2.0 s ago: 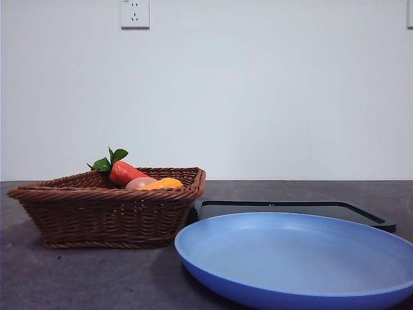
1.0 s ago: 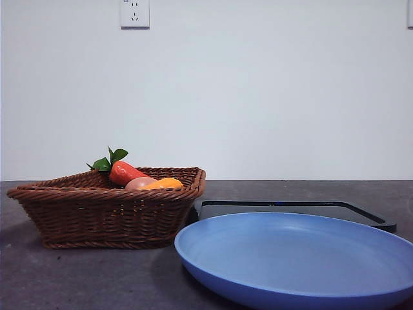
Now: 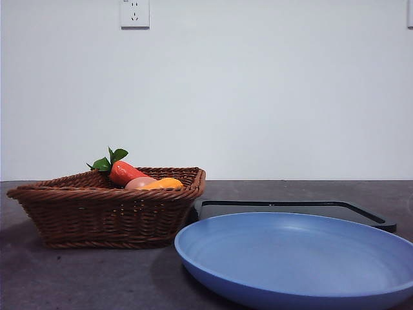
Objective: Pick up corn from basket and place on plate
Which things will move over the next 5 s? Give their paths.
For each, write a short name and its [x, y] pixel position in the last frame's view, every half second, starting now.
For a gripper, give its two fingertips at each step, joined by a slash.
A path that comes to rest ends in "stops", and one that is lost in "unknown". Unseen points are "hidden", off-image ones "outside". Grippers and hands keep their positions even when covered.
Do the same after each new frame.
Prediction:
orange corn cob: [155, 192] [155, 192] [155, 192] [155, 192] [155, 192] [155, 192] [155, 192] [157, 183] [217, 72] [282, 100] [306, 129]
blue plate: [299, 261] [299, 261] [299, 261] [299, 259] [328, 200] [354, 152] [354, 152] [351, 151] [324, 159] [306, 144] [303, 144]
brown wicker basket: [108, 208] [108, 208] [108, 208] [108, 208] [108, 208] [108, 208] [109, 208] [119, 209] stops
left gripper: outside [6, 56]/[2, 60] [7, 56]/[2, 60] [21, 60]/[15, 65] [92, 87]/[57, 114] [169, 158]/[128, 173] [165, 205]/[123, 208] [161, 198]/[141, 197] [234, 72]/[214, 95] [304, 106]/[271, 121] [324, 121]/[275, 138]
right gripper: outside [374, 216]/[409, 234] [370, 243]/[398, 260] [374, 247]/[386, 257] [402, 179]/[408, 186] outside outside outside [390, 154]/[396, 160] [374, 147]/[380, 152] [371, 146]/[377, 152]

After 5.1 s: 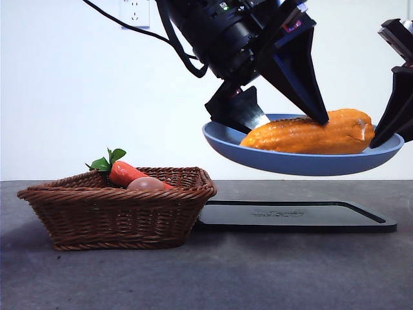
orange corn cob: [310, 134] [316, 149] [310, 172] [301, 194] stops
blue plate: [303, 145] [302, 151] [302, 174] [294, 199] [295, 203] stops
left gripper: [326, 123]/[274, 141] [329, 61]/[286, 96] [329, 60]/[286, 95] [330, 60]/[286, 95] [328, 61]/[285, 95] [312, 69]/[277, 98] [288, 82]/[272, 96] [293, 72]/[288, 77] outside outside outside
right gripper: [371, 147]/[377, 152] [371, 148]/[377, 154] [360, 174]/[365, 180] [351, 199]/[356, 207] [356, 175]/[368, 187] [368, 95]/[385, 108] [375, 56]/[386, 66] [364, 67]/[371, 73] [344, 47]/[350, 52] [328, 22]/[332, 28] [325, 14]/[328, 19]

